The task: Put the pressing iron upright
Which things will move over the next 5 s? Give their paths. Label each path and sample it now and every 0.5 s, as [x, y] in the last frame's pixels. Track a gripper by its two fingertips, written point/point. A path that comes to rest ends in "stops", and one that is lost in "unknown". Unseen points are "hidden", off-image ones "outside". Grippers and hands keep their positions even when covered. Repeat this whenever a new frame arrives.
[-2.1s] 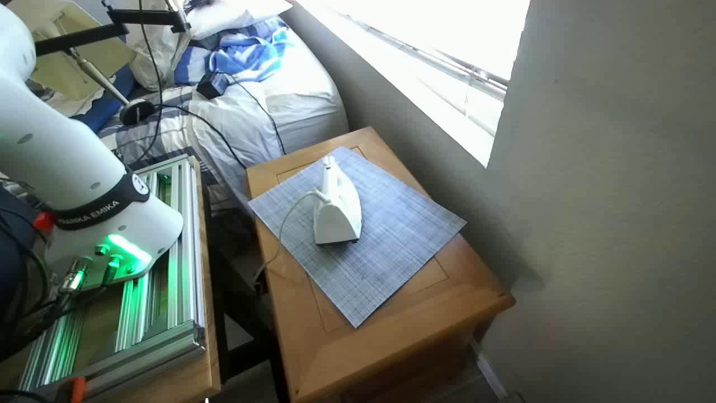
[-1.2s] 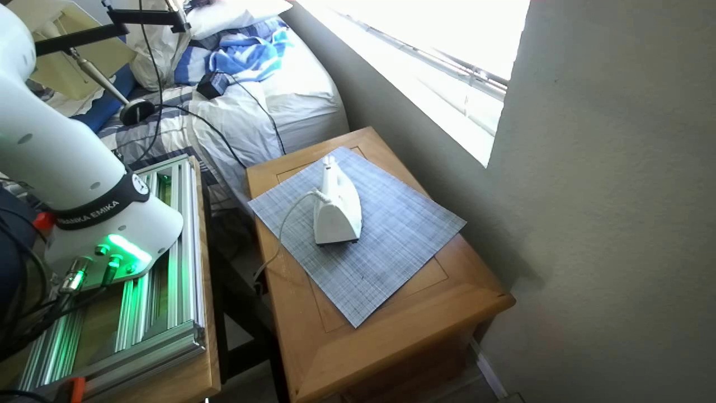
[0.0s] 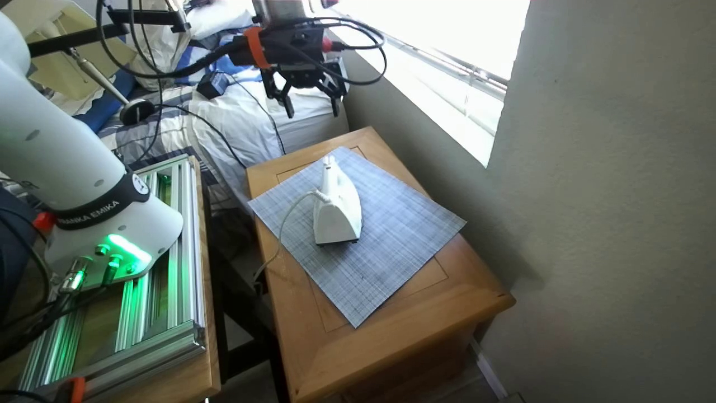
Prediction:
gripper: [335, 117]/[293, 118] [338, 132]/[297, 133] [336, 156]/[294, 158] [331, 166]/[289, 169] [338, 168]/[299, 171] [350, 175]/[314, 180] [343, 186]/[326, 187] [340, 185]/[332, 186] [345, 175]/[327, 176] stops

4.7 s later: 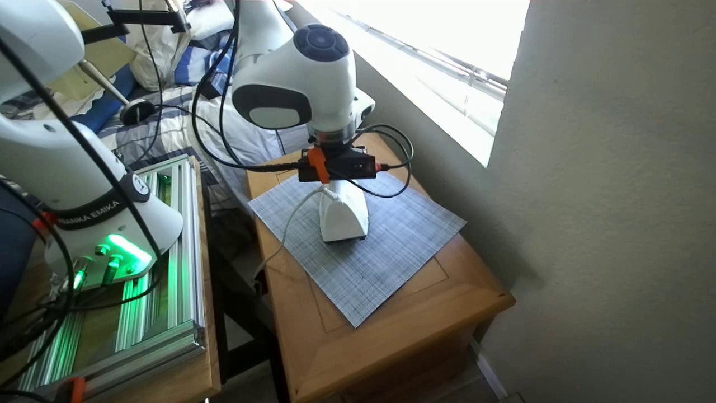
white pressing iron: [343, 201] [343, 201] [344, 202] [344, 203] [345, 204] [345, 203] [345, 200] [344, 196] [344, 192] [343, 175] [333, 162]
gripper: [344, 176]/[328, 176] [349, 176]/[322, 178] [344, 179]/[329, 180] [344, 179]/[328, 180] [353, 175]/[326, 177] [346, 178]/[327, 179] [343, 184]/[325, 185] [333, 188]/[331, 188] [335, 176]/[335, 176] [336, 158]/[336, 158] [326, 148]/[326, 148]

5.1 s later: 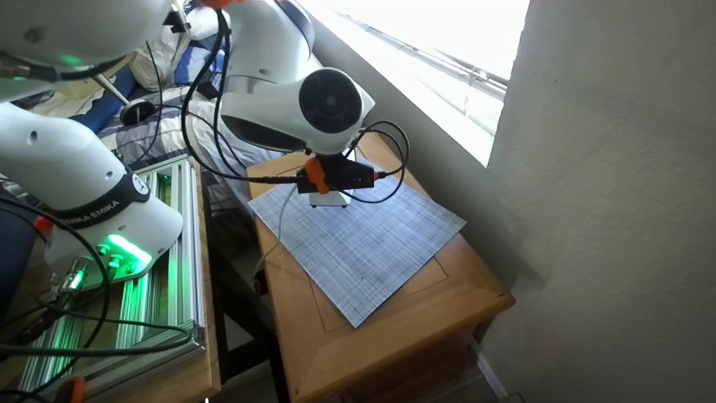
gripper: [325, 147]/[325, 147] [318, 138]/[318, 138] [319, 141]/[319, 141] [324, 141]/[324, 141] [320, 137]/[320, 137] [321, 137]/[321, 137] [323, 142]/[323, 142] [322, 148]/[322, 148] [323, 151]/[323, 151] [323, 152]/[323, 152] [324, 162]/[324, 162]

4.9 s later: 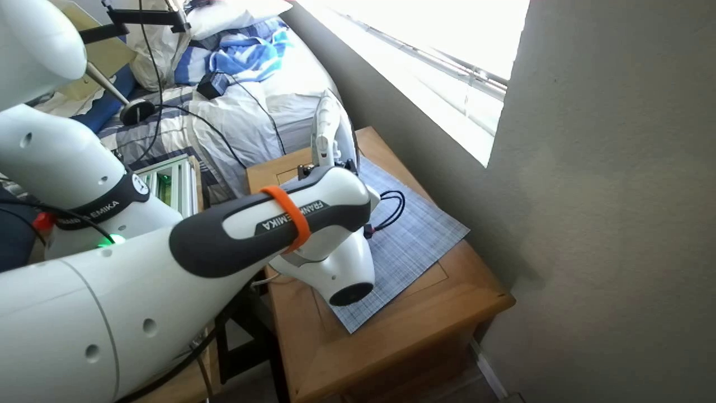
gripper: [323, 160]/[323, 160] [325, 172]/[325, 172] [325, 176]/[325, 176] [331, 183]/[331, 183] [336, 189]/[336, 189] [337, 189]/[337, 189] [337, 191]/[337, 191] [343, 201]/[325, 201] [362, 216]/[327, 216] [365, 213]/[328, 215] [357, 202]/[317, 208]

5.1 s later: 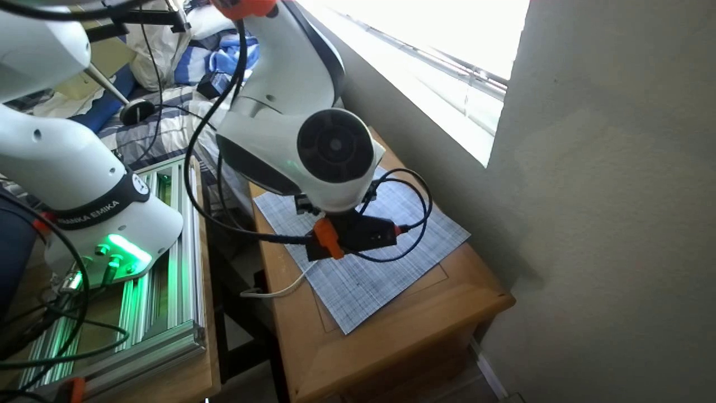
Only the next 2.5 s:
gripper: [355, 202]/[314, 209] [351, 197]/[306, 205] [342, 161]/[294, 162] [332, 111]/[280, 104] [310, 87]/[261, 71] [300, 89]/[256, 67]

